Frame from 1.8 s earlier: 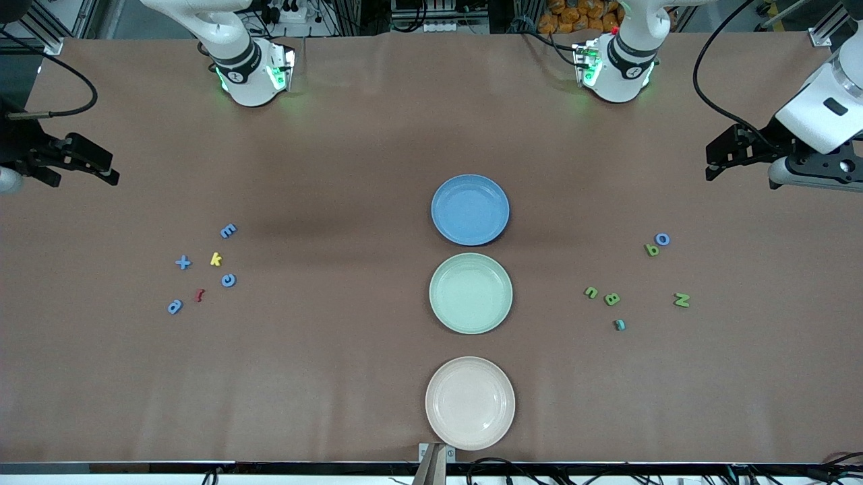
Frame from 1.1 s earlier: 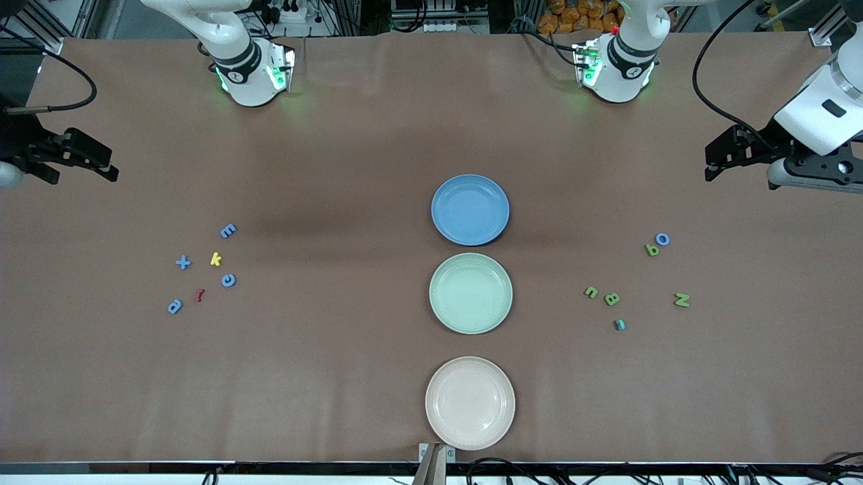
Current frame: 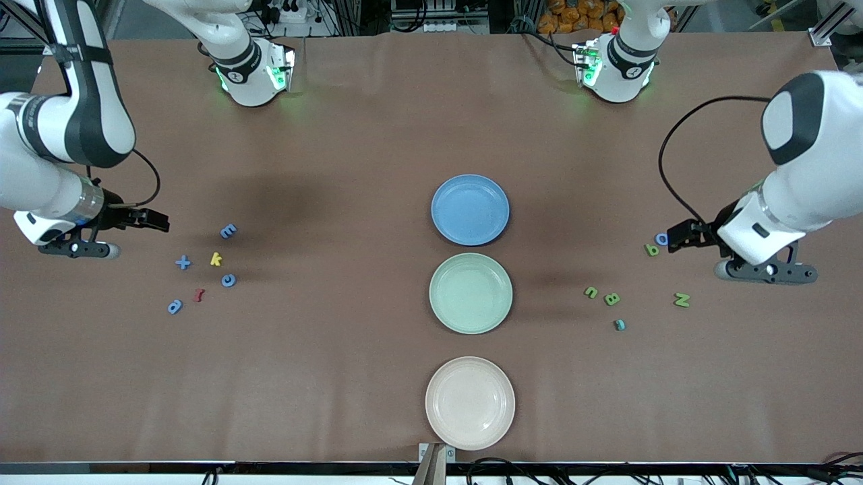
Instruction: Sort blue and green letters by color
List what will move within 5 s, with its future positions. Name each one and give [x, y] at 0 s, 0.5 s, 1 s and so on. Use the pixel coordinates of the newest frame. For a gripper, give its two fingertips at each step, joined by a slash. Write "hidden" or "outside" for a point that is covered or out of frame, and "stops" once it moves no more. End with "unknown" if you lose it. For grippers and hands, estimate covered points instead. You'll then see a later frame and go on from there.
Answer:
blue letter X: [183, 263] [183, 263] [183, 263] [183, 263] [183, 263] [183, 263] [183, 263] [183, 263] [183, 263] [223, 263] [267, 263]
robot's left gripper: [672, 248]/[719, 252] [669, 267]/[712, 267] [665, 265]/[702, 259] [655, 259]/[688, 252] [648, 265]/[679, 257] [642, 267]/[672, 259] [632, 264]/[662, 254] [626, 253]/[656, 244] [628, 251]/[659, 242] [636, 251]/[667, 242] [645, 253]/[661, 248]
robot's right gripper: [126, 225]/[165, 227] [145, 238]/[172, 238] [159, 241]/[178, 241] [166, 249]/[182, 249] [169, 251]/[184, 252] [172, 252]/[186, 252] [176, 252]/[189, 253] [177, 254]/[189, 254] [182, 255]/[185, 256] [176, 258]/[180, 259] [234, 264]/[237, 265]

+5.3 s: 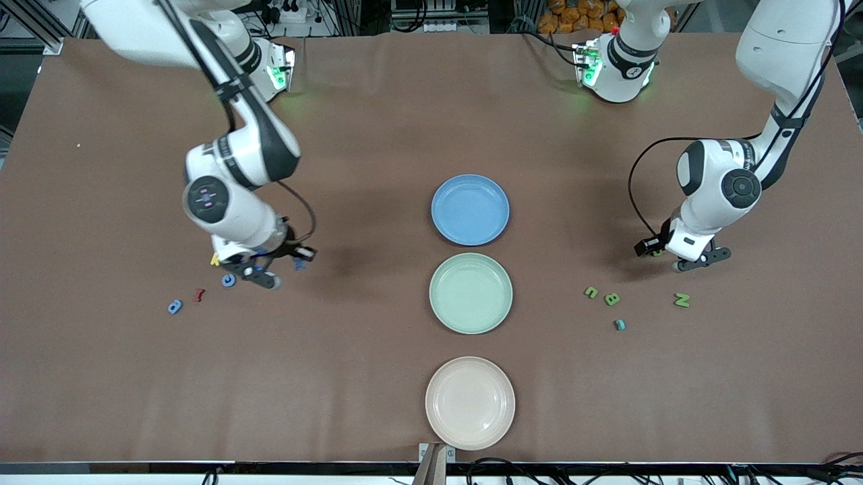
blue letter X: [298, 263] hidden hidden hidden [456, 212] stops
green letter P: [657, 252] [649, 260] [641, 268] [600, 274] [540, 279] [497, 289] [489, 303] stops
robot's left gripper: [647, 253]/[658, 250] [650, 259]/[661, 256] [646, 268]/[657, 264] [592, 276]/[603, 273] [527, 282]/[538, 277] [489, 291]/[499, 284] [479, 297]/[500, 283] [511, 310]/[537, 290] [549, 312]/[575, 290] [577, 302]/[601, 278] [580, 303]/[603, 279]
robot's right gripper: [304, 254]/[308, 255] [392, 223]/[395, 225] [446, 198]/[449, 199] [459, 194]/[463, 196] [446, 193]/[469, 206] [354, 231]/[391, 246] [257, 267]/[297, 274] [173, 289]/[212, 290] [195, 282]/[228, 281] [208, 280]/[235, 279] [214, 281]/[235, 281]

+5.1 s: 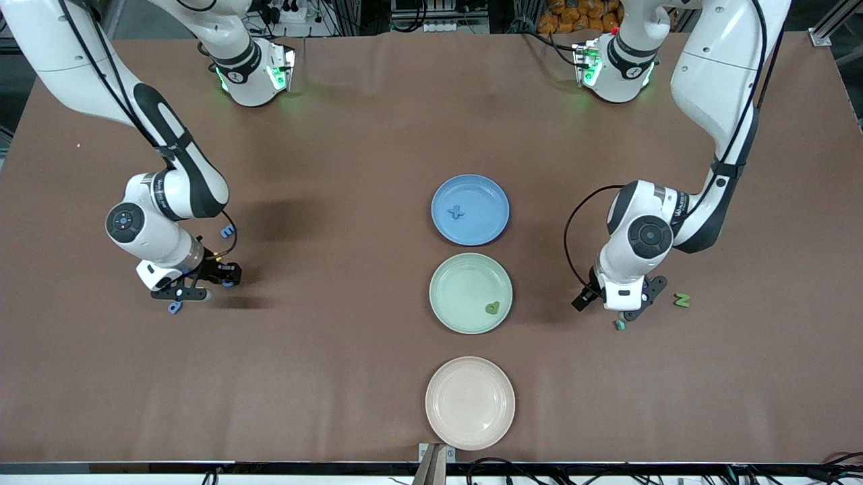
blue letter G: [228, 280] [228, 280] [262, 277] [299, 273] hidden [456, 206] stops
robot's left gripper: [580, 304]/[603, 279] [578, 302]/[601, 278] [576, 304]/[598, 280] [576, 305]/[598, 281] [588, 304]/[598, 293] [591, 302]/[597, 295] [588, 305]/[595, 298] [575, 309]/[582, 302] [532, 306]/[538, 299] [490, 295]/[502, 284] [504, 310]/[527, 285]
robot's right gripper: [215, 280]/[236, 281] [223, 281]/[235, 281] [250, 281]/[261, 284] [328, 268]/[338, 274] [406, 227]/[416, 234] [448, 203]/[460, 212] [424, 209]/[451, 230] [323, 249]/[357, 267] [210, 253]/[242, 268] [191, 232]/[216, 247] [208, 223]/[225, 234]

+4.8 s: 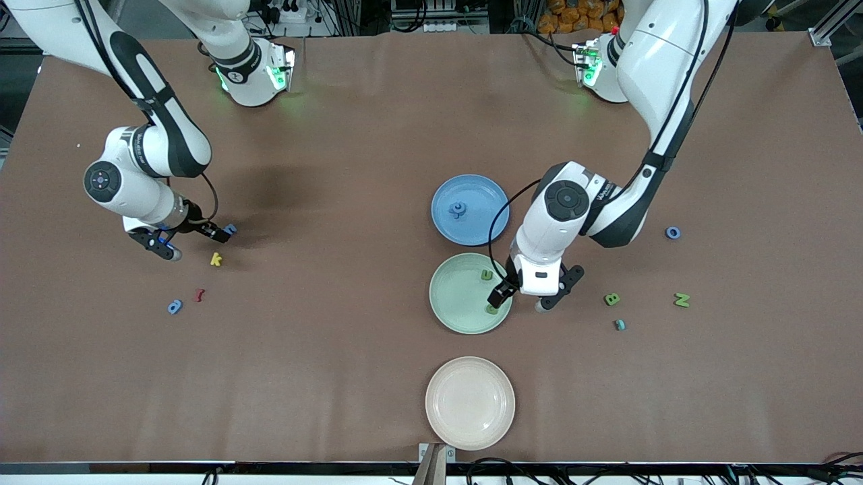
blue letter E: [228, 230] [228, 230] [228, 230] [248, 230] [295, 228] [343, 226] [401, 213] [442, 199] hidden hidden [445, 217]
robot's left gripper: [496, 304]/[517, 283] [535, 317]/[560, 293] [576, 305]/[605, 285] [594, 298]/[625, 281] [602, 300]/[632, 283] [600, 306]/[629, 290] [600, 305]/[629, 289] [600, 305]/[628, 289] [605, 302]/[616, 296] [604, 304]/[615, 298] [566, 304]/[577, 298]
robot's right gripper: [204, 225]/[225, 237] [212, 222]/[227, 233] [218, 224]/[231, 234] [222, 228]/[230, 234] [236, 232]/[243, 237] [314, 233]/[321, 239] [402, 212]/[409, 218] [437, 200]/[444, 206] [448, 206]/[455, 213] [447, 207]/[458, 217] [427, 211]/[449, 232]

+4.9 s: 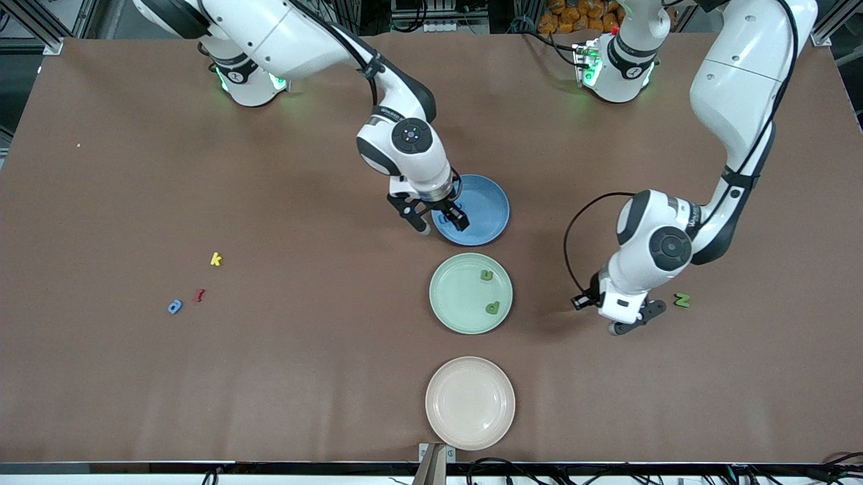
robot's left gripper: [579, 306]/[590, 300] [517, 291]/[528, 284] [481, 279]/[497, 269] [514, 292]/[544, 273] [587, 304]/[620, 289] [626, 300]/[662, 292] [667, 299]/[707, 298] [680, 301]/[719, 305] [668, 302]/[706, 307] [668, 301]/[705, 305] [673, 306]/[688, 308]
robot's right gripper: [439, 206]/[459, 227] [360, 236]/[387, 257] [246, 280]/[277, 294] [164, 290]/[197, 307] [122, 289]/[150, 307] [149, 303]/[170, 319] [158, 301]/[177, 314] [167, 296]/[183, 307] [172, 302]/[179, 307] [194, 298]/[201, 303] [304, 280]/[310, 287]

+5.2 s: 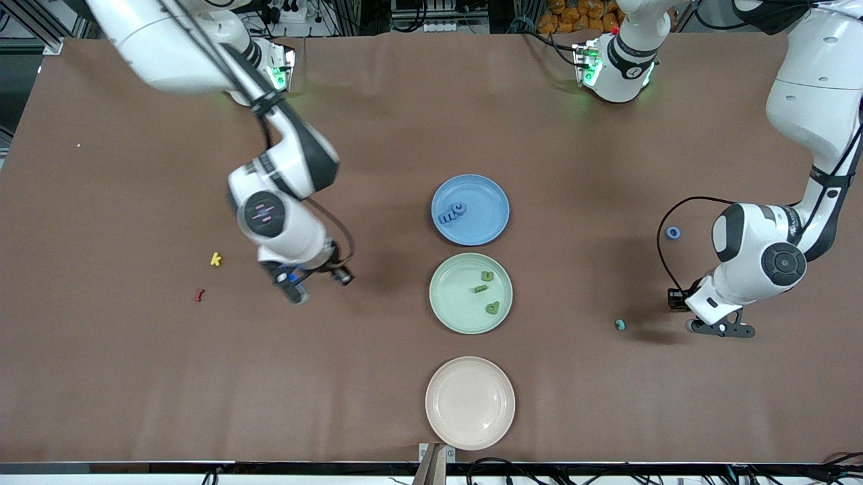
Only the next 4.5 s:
robot's left gripper: [673, 307]/[687, 308] [656, 312]/[669, 312] [590, 311]/[602, 307] [519, 301]/[530, 294] [497, 299]/[513, 288] [546, 314]/[575, 291] [585, 312]/[616, 290] [600, 284]/[636, 267] [643, 229]/[683, 218] [672, 213]/[715, 202]
robot's right gripper: [338, 266]/[345, 273] [424, 214]/[431, 221] [454, 193]/[460, 199] [456, 207]/[462, 213] [453, 206]/[469, 222] [433, 209]/[456, 229] [356, 224]/[386, 244] [246, 235]/[282, 252] [131, 232]/[179, 247] [102, 228]/[155, 238]

